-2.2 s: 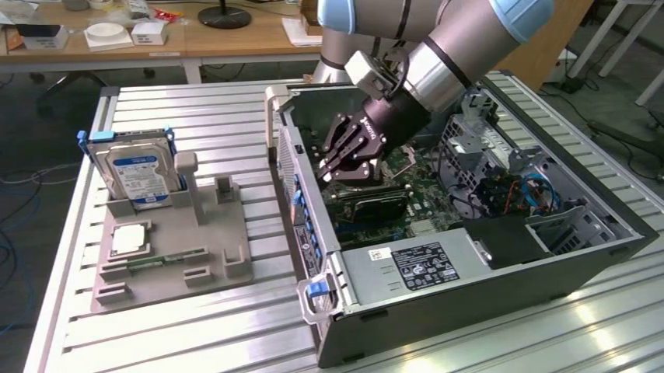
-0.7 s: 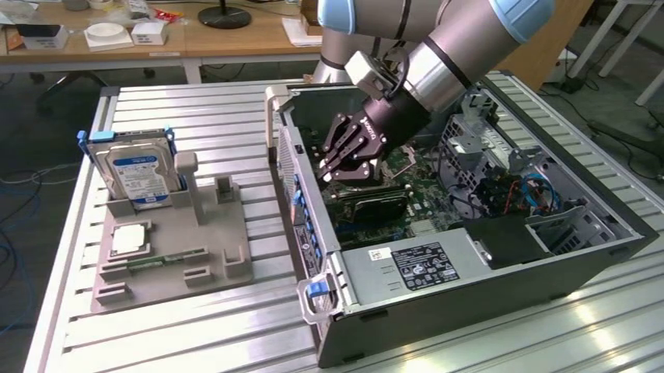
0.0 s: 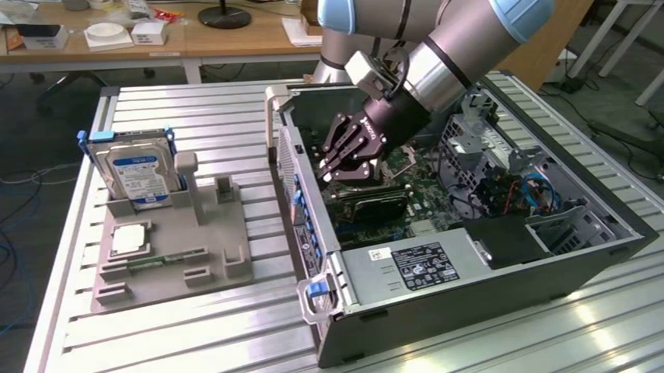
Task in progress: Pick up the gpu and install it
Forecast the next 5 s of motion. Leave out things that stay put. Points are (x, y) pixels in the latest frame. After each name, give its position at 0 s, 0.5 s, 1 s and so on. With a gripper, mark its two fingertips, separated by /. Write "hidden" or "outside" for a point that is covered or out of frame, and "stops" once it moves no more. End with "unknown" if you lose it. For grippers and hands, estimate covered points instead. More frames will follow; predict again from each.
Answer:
gripper: (315, 189)/(315, 189) (318, 190)/(318, 190) (320, 190)/(320, 191) (321, 190)/(321, 190) (322, 190)/(322, 190) (323, 189)/(323, 189) stops

